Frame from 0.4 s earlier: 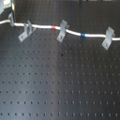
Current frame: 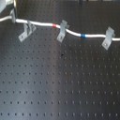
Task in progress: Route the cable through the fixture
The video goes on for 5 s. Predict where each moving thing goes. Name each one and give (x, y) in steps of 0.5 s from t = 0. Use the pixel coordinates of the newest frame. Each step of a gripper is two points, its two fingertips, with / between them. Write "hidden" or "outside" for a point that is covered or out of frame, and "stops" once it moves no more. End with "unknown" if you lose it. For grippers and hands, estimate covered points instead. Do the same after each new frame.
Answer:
white cable with red and blue bands: (59, 26) (58, 25) (58, 24) (58, 23) (57, 23) (57, 25) (57, 26) (57, 26) (57, 25) (55, 28) (53, 28)
robot gripper: (14, 23)/(16, 22) (17, 18)/(19, 18) (21, 14)/(23, 13) (23, 15)/(25, 14) (24, 16)/(26, 16) (24, 19)/(26, 18) (24, 22)/(26, 21) (25, 24)/(27, 23) (24, 23)/(27, 22) (24, 20)/(26, 20) (27, 16)/(29, 17)

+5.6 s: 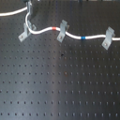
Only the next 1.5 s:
robot gripper: (28, 14)/(30, 15) (29, 18)/(31, 19) (27, 18)/(29, 18) (26, 17)/(28, 18)

